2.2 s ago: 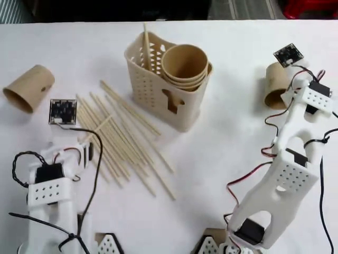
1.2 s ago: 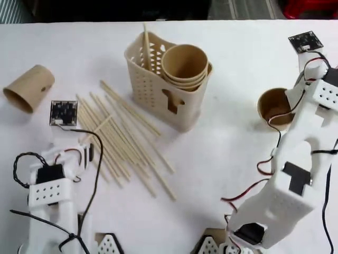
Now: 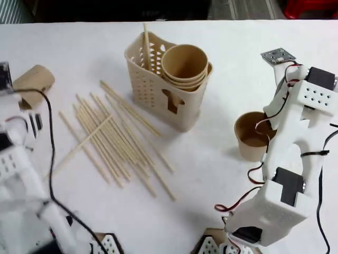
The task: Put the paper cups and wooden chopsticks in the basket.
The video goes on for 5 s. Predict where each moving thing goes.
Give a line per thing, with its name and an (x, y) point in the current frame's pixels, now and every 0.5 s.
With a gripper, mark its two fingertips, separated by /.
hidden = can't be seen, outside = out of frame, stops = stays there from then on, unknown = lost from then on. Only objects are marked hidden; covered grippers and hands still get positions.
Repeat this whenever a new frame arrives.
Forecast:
brown paper cup: (253, 136) (253, 136) (253, 136) (253, 136) (250, 142) (248, 142) (246, 142) (245, 142) (248, 138) (251, 125) (238, 92)
brown paper cup: (29, 88) (29, 85) (29, 83) hidden (44, 21) (85, 33) (126, 45) (160, 51) (178, 55) (184, 67) (184, 67)
left gripper: (20, 124)/(38, 116) (19, 108)/(40, 98) (18, 93)/(42, 79) (24, 77)/(41, 66) (42, 33)/(53, 24) (81, 40)/(91, 40) (120, 46)/(130, 56) (151, 48)/(162, 65) (158, 49)/(173, 70) (142, 63)/(163, 87) (101, 102)/(120, 115)
right gripper: (266, 132)/(271, 135) (266, 132)/(271, 135) (266, 132)/(271, 135) (266, 132)/(271, 135) (262, 138)/(268, 141) (260, 138)/(266, 141) (258, 138)/(264, 140) (257, 138)/(262, 140) (260, 135)/(265, 137) (264, 123)/(270, 125) (255, 94)/(262, 95)

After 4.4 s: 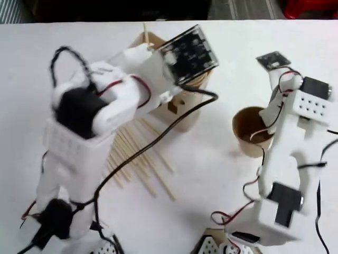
brown paper cup: (253, 131) (241, 98) (228, 66) (203, 60) (188, 59) (186, 62) stops
left gripper: (151, 56)/(172, 82) (110, 94)/(129, 109) (69, 132)/(86, 137) (69, 145)/(84, 146) (65, 150)/(77, 150) (52, 143)/(62, 143) (45, 139)/(52, 139) stops
right gripper: (266, 129)/(271, 131) (257, 100)/(264, 101) (247, 71)/(256, 71) (221, 64)/(229, 64) (191, 71)/(199, 69) (155, 100)/(167, 93) (131, 122)/(146, 111) (126, 132)/(140, 121) (123, 140)/(136, 130) (124, 139)/(137, 130) (126, 139)/(138, 130)

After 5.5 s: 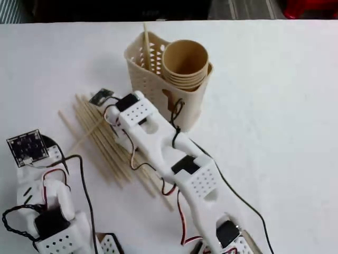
wooden chopstick: hidden hidden hidden hidden hidden hidden hidden (140, 29) (145, 34) (146, 54) (145, 73)
wooden chopstick: (74, 149) (77, 150) (77, 150) (79, 150) stops
right gripper: (129, 144)/(140, 135) (137, 157)/(148, 147) (129, 142)/(137, 135) (129, 133)/(134, 128) (129, 119)/(133, 116) (132, 85)/(137, 83) (135, 51)/(140, 50) (138, 20)/(143, 19) (141, 16)/(148, 14) (140, 35)/(154, 31) (146, 91)/(164, 85)

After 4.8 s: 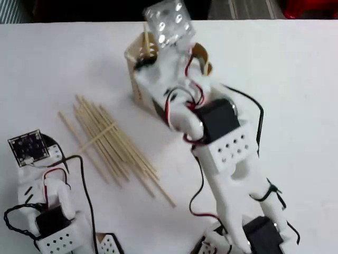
wooden chopstick: (81, 150) (81, 150) (81, 150) (81, 150) (81, 150) (78, 150) (73, 149) hidden hidden hidden (122, 19)
wooden chopstick: (84, 147) (84, 147) (84, 147) (84, 147) (84, 147) (82, 148) (80, 149) hidden hidden hidden (122, 20)
left gripper: (42, 139)/(50, 138) (42, 139)/(50, 139) (55, 133)/(68, 132) (71, 139)/(89, 146) (73, 140)/(92, 146) (74, 141)/(89, 146) (73, 136)/(81, 139) (72, 121)/(79, 123) (71, 106)/(76, 107) (92, 48)/(108, 43) (121, 11)/(136, 5)
right gripper: (137, 63)/(157, 57) (158, 132)/(174, 126) (175, 143)/(191, 138) (180, 141)/(195, 135) stops

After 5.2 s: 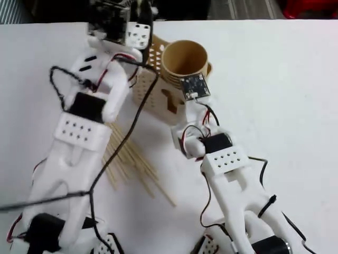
wooden chopstick: (139, 16) (168, 41) (158, 65) stops
wooden chopstick: (139, 19) (156, 49) (151, 56) stops
wooden chopstick: (128, 138) (128, 138) (128, 138) (128, 138) (128, 138) (128, 138) hidden (111, 118) (109, 84) (106, 50) (114, 39)
left gripper: (137, 8)/(145, 4) (129, 24)/(146, 22) (84, 49)/(105, 48) (53, 98)/(70, 98) (49, 140)/(64, 139) (48, 151)/(63, 149) stops
right gripper: (180, 142)/(195, 137) (180, 142)/(195, 137) (176, 144)/(191, 139) (170, 147)/(186, 140) (151, 153)/(166, 144) (129, 155)/(142, 144) (120, 150)/(129, 142) (123, 138)/(127, 135) (120, 112)/(125, 110) (117, 87)/(123, 85) (123, 60)/(131, 57)

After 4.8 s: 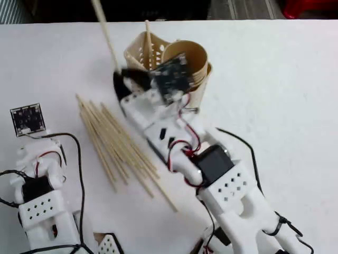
wooden chopstick: (105, 29) (128, 53) (142, 68) stops
pair of wooden chopsticks: (130, 139) (130, 139) (130, 139) (130, 139) (130, 139) (129, 140) (130, 140) (133, 137) (134, 109) (122, 47) (145, 8)
right gripper: (116, 72)/(121, 70) (135, 42)/(146, 39) (141, 52)/(156, 47) (130, 119)/(145, 110) (129, 145)/(141, 136) (128, 146)/(136, 139) (131, 146)/(136, 141) (136, 144)/(140, 141) (141, 126)/(146, 123) (127, 72)/(134, 69) (140, 20)/(150, 19)

